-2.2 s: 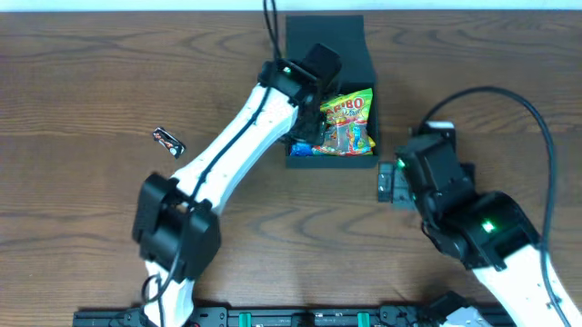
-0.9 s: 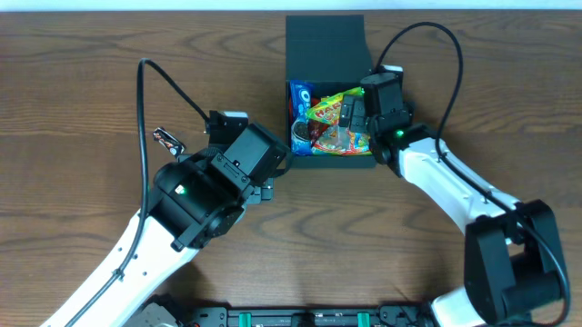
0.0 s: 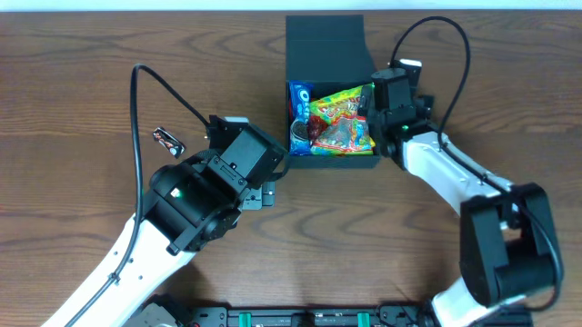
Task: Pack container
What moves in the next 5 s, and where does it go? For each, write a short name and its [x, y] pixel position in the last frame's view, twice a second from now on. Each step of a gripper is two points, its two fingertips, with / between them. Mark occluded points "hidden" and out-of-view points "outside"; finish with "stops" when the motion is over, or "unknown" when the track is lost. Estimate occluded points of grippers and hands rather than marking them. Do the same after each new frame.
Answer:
small black candy bar: [168, 142] [168, 142] [168, 142] [168, 142] [168, 142] [169, 141] [195, 116] [288, 119] [312, 126] stops
robot's left gripper: [205, 173]/[258, 175] [182, 170]/[237, 169] [147, 140]/[188, 118] [152, 157]/[184, 131] [154, 154]/[178, 132] [165, 143]/[167, 142] [176, 119]/[176, 118] [308, 103]/[309, 103] [318, 122]/[319, 122] [310, 128]/[331, 129] [296, 96]/[336, 97]
robot's right gripper: [375, 92]/[417, 101] [408, 124]/[458, 138] [397, 185]/[448, 191] stops

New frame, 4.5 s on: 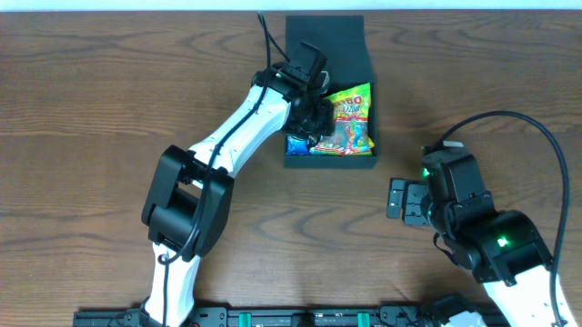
dark green box with hinged lid: [330, 93] [328, 93] [327, 94] [327, 94] [328, 94] [335, 90] [342, 92] [345, 120] [340, 140] stops
Haribo candy bag: [342, 121] [341, 122] [340, 123] [340, 123] [341, 123] [343, 126] [347, 130] [351, 140] [350, 142] [350, 142] hidden
small black candy bar: [313, 131] [310, 127] [309, 126] [309, 126] [310, 126] [312, 127] [315, 131] [319, 142] hidden hidden hidden
robot's left gripper: [310, 128]/[331, 129] [296, 96]/[336, 97] [240, 66]/[271, 50] [281, 61]/[304, 42] [292, 68]/[313, 49] [313, 52]/[330, 42] [305, 61]/[325, 57] [310, 76]/[335, 86] [292, 91]/[322, 105] [242, 101]/[284, 121] [209, 141]/[261, 165]
robot's right gripper: [394, 188]/[445, 192] [394, 188]/[445, 192] [393, 186]/[444, 190] [387, 187]/[437, 191] [387, 187]/[437, 190] [388, 186]/[438, 190] [391, 185]/[441, 189] [390, 184]/[441, 188] [389, 180]/[439, 184] [372, 168]/[421, 167] [362, 149]/[409, 149]

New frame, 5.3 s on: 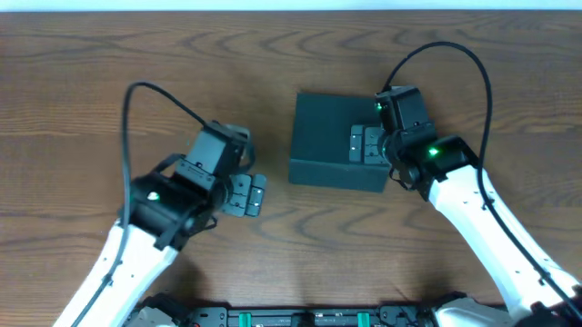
robot's left gripper: [208, 173]/[255, 186] [241, 186]/[282, 197] [251, 197]/[291, 212] [246, 182]/[287, 196] [253, 176]/[292, 190] [265, 170]/[301, 183] [263, 158]/[302, 173] [260, 144]/[299, 158] [262, 149]/[301, 160] [230, 136]/[272, 142] [227, 151]/[266, 154]
robot's right gripper: [355, 138]/[401, 138] [344, 147]/[387, 146] [343, 156]/[386, 153] [341, 153]/[384, 150] [341, 150]/[384, 150] [341, 150]/[384, 150] [340, 147]/[383, 148] [340, 147]/[383, 147] [340, 145]/[383, 146] [389, 130]/[435, 140] [396, 132]/[437, 145]

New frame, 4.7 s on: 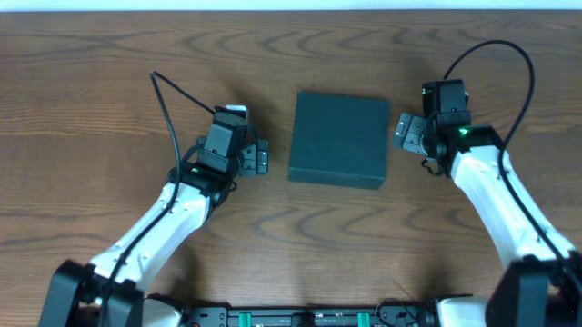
dark green box with hinged lid: [338, 140] [331, 141] [318, 142] [300, 145] [292, 147] [290, 148] stops
robot's left gripper: [220, 144]/[261, 146] [233, 153]/[272, 156] [234, 160]/[272, 160] [211, 160]/[250, 157] [200, 156]/[239, 151] [198, 149]/[238, 147] [196, 141]/[236, 139] [178, 158]/[223, 157] [185, 176]/[227, 175] [196, 179]/[236, 178] [179, 162]/[224, 160]
robot's right gripper: [405, 131]/[448, 145] [391, 129]/[430, 142] [371, 121]/[409, 132] [349, 123]/[388, 132] [342, 129]/[380, 138] [340, 133]/[379, 143] [338, 141]/[378, 150] [350, 138]/[394, 143] [348, 136]/[391, 142] [348, 136]/[391, 142] [364, 136]/[411, 139]

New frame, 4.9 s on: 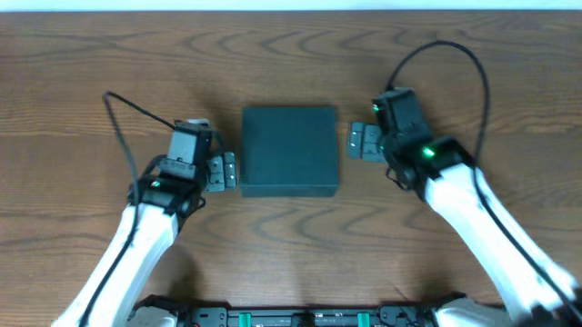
robot's left gripper: [183, 166]/[227, 163] [171, 197]/[221, 206] [161, 231]/[210, 239] [160, 232]/[210, 241] [160, 232]/[210, 241] [160, 232]/[210, 241] [156, 229]/[204, 234] [163, 245]/[207, 250] stops
robot's right gripper: [356, 134]/[402, 138] [388, 205]/[442, 192] [405, 230]/[458, 216] [408, 212]/[461, 201] [411, 235]/[459, 232] [407, 244]/[454, 238] stops

